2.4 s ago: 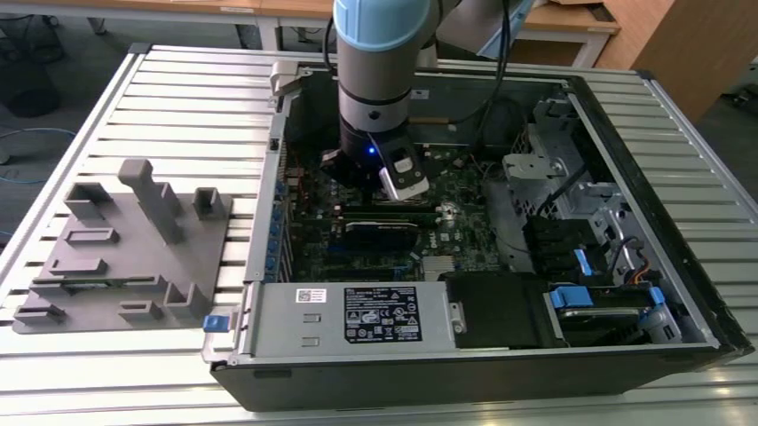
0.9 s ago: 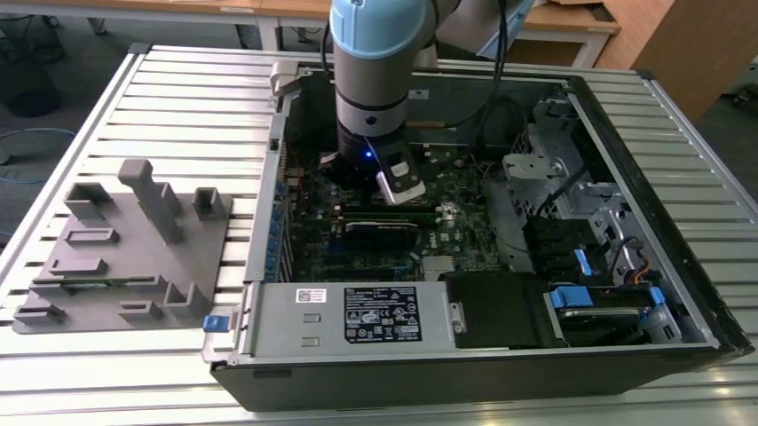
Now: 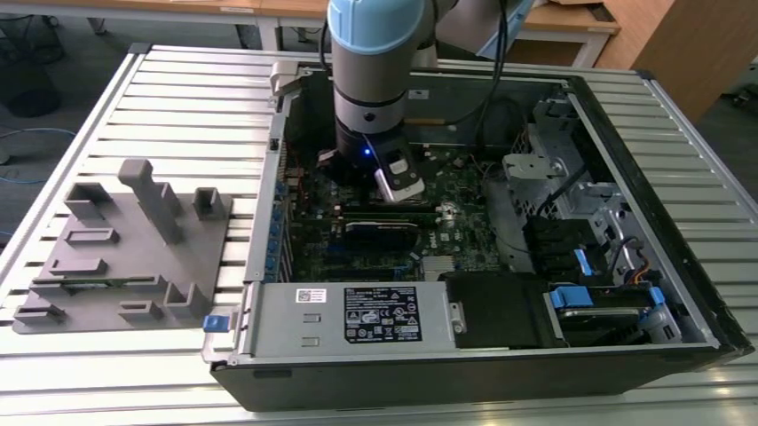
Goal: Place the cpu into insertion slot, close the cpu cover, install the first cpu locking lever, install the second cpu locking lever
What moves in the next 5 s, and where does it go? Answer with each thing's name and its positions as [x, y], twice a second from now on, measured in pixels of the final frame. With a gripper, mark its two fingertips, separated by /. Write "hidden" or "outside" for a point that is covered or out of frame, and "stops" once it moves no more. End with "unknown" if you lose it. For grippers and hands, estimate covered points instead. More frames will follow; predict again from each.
gripper: [368, 207]/[367, 207] [368, 203]/[368, 203] [369, 197]/[369, 197] [369, 196]/[369, 196] [372, 196]/[372, 196] [384, 196]/[384, 196] [393, 194]/[392, 194] [394, 190]/[394, 190] [395, 186]/[395, 186] stops

